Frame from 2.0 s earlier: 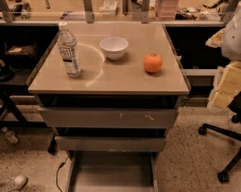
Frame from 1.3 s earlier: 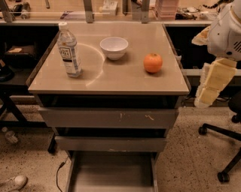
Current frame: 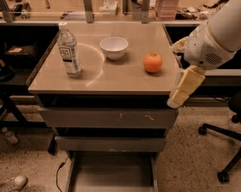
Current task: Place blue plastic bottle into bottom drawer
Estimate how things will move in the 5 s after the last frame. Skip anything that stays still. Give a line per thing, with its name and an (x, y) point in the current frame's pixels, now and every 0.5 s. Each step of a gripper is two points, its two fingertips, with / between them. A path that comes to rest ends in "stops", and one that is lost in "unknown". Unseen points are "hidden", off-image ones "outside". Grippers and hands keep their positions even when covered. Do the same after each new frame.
robot gripper with yellow fingers: (171, 105)/(171, 48) (154, 88)/(162, 36) (149, 81)/(160, 31) (144, 78)/(155, 29) (125, 71)/(135, 26) (111, 66)/(119, 25) (108, 68)/(114, 27) (95, 68)/(99, 30) (88, 68)/(90, 33) (82, 68)/(84, 34) (77, 67)/(77, 33)

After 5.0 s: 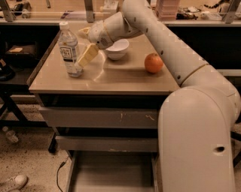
clear plastic bottle with white cap: (69, 51) (69, 51) (69, 51) (69, 51) (69, 51) (69, 51) (69, 51) (69, 52) (69, 52) (74, 50) (82, 45)
robot gripper with yellow fingers: (77, 67)/(77, 33) (73, 65)/(74, 31) (74, 69)/(76, 35) (76, 72)/(77, 39) (75, 71)/(76, 37) (69, 68)/(71, 35) (65, 65)/(68, 38) (63, 60)/(66, 43) (63, 60)/(66, 44) (68, 58)/(71, 42) (76, 56)/(80, 37)

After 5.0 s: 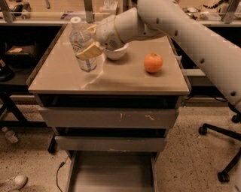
clear plastic bottle with white cap: (82, 45) (92, 57) (97, 66) (100, 80) (103, 95) (107, 108) (111, 122) (103, 142) (94, 164) (93, 167) (94, 168)
robot gripper with yellow fingers: (76, 56)/(80, 37) (85, 68)/(89, 49) (89, 76)/(93, 57) (91, 90)/(96, 71) (93, 105)/(99, 85) (96, 118)/(102, 98) (99, 131)/(106, 111) (92, 150)/(100, 131) (83, 172)/(92, 154) (83, 174)/(92, 157) (85, 175)/(93, 158)

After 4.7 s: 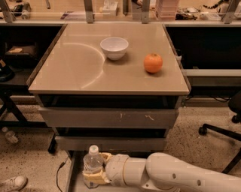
clear plastic bottle with white cap: (93, 167) (95, 168) (95, 169) (96, 171) (97, 172) (99, 174) (101, 176) (103, 177) (104, 176) stops
robot gripper with yellow fingers: (83, 174)/(92, 157) (85, 175)/(93, 159) (87, 175)/(95, 160) (88, 176)/(96, 161) (90, 177)/(97, 163) (92, 179)/(99, 165) (94, 181)/(102, 167) (96, 181)/(104, 168) (97, 179)/(105, 167) (98, 178)/(107, 167) (99, 178)/(108, 167)

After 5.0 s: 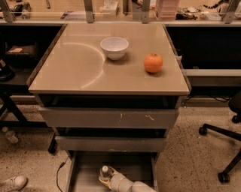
robot gripper with yellow fingers: (99, 178)/(108, 167) (99, 178)/(108, 167) (99, 178)/(108, 167) (99, 178)/(108, 167) (98, 184)/(112, 165) (96, 190)/(116, 162) (100, 188)/(122, 160) (108, 186)/(132, 161) (123, 189)/(143, 168) (137, 190)/(155, 175) (148, 190)/(166, 179)

